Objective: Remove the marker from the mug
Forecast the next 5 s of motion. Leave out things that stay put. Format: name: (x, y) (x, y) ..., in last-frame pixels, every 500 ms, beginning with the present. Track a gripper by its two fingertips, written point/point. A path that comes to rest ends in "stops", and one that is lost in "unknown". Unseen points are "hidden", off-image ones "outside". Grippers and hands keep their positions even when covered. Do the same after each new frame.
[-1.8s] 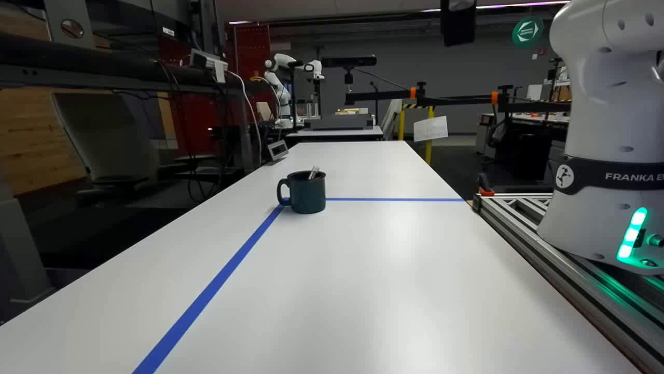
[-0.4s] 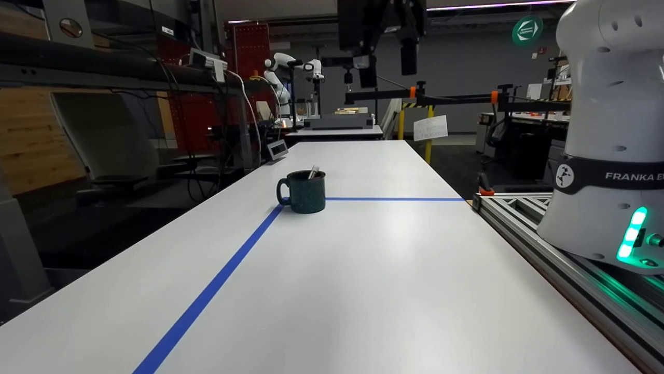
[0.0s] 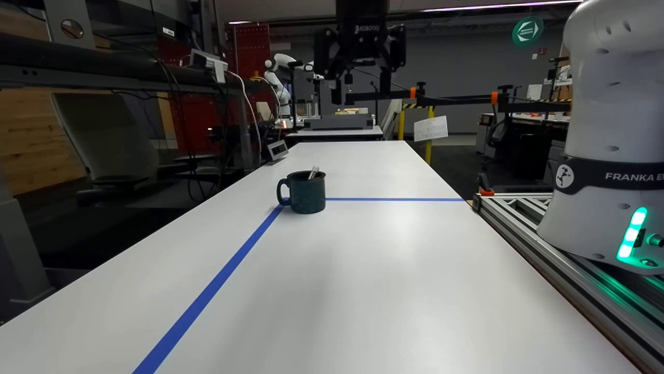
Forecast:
gripper: (381, 97)/(338, 105) (371, 116)/(326, 120) (368, 114)/(323, 117) (362, 126)/(323, 125) (344, 144)/(313, 139) (337, 149)/(308, 144) (331, 148)/(304, 142) (321, 154)/(299, 150) (314, 165)/(301, 162) (314, 175)/(302, 173) (312, 180)/(307, 179)

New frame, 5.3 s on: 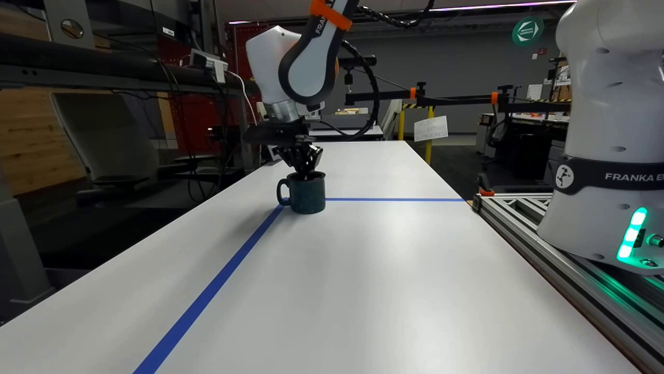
marker with orange cap: (304, 187) (291, 179) (278, 171) (277, 174) (299, 201) (317, 211) (323, 212) stops
gripper: (311, 178)/(305, 178) (298, 150)/(292, 149) (283, 132)/(276, 130) (286, 170)/(278, 168) (308, 198)/(300, 196) (326, 204)/(319, 203) (335, 202)/(320, 200) (333, 191)/(299, 187) (317, 165)/(280, 163) (311, 146)/(273, 142) (315, 136)/(276, 127)

